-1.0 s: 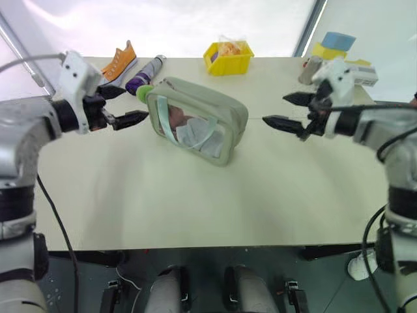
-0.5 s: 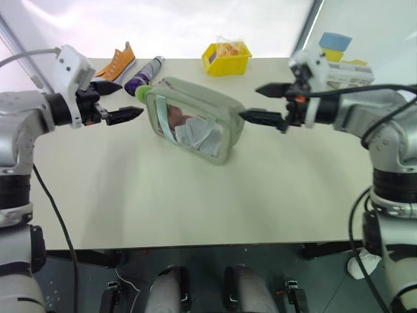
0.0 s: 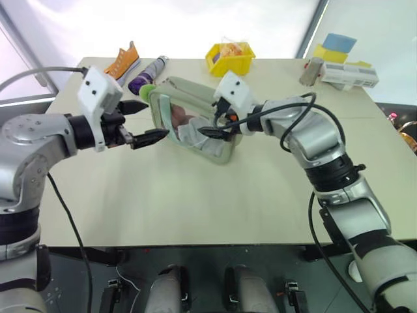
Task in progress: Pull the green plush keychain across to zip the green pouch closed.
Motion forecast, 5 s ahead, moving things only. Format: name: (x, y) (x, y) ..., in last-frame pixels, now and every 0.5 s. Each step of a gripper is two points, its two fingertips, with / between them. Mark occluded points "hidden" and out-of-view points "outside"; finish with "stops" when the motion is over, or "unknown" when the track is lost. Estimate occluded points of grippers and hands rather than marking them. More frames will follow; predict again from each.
green pouch with clear window: (197, 121) (198, 125) (206, 140) (209, 141) (209, 142) (209, 142) (208, 142) stops
green plush keychain: (148, 93) (147, 106) (148, 129) (150, 129) (150, 127) (153, 128) (150, 122) (194, 111) (193, 113) (194, 111) (195, 109)
left gripper: (149, 106)/(170, 132) (131, 105)/(154, 129) (118, 104)/(143, 126) (111, 111)/(133, 131) (133, 112)/(151, 132) (138, 118)/(154, 136) (146, 122)/(149, 125) (186, 112)/(188, 117) (153, 92)/(166, 125) (152, 110)/(162, 133) (158, 119)/(164, 132)
right gripper: (211, 106)/(197, 130) (217, 114)/(212, 124) (232, 124)/(229, 141) (251, 126)/(247, 147) (248, 136)/(244, 143) (247, 135)/(243, 143) (247, 136)/(243, 143) (242, 134)/(238, 142) (242, 134)/(238, 141) (226, 123)/(222, 135) (207, 111)/(203, 128)

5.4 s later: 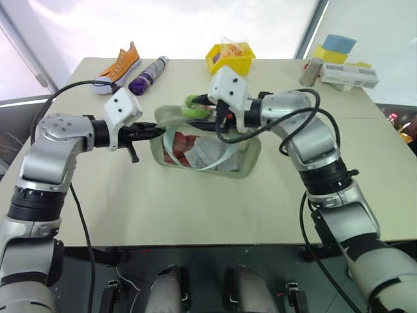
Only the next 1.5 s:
right gripper: (191, 100)/(188, 123) (212, 116)/(208, 131) (237, 134)/(235, 143) (259, 149)/(257, 153)

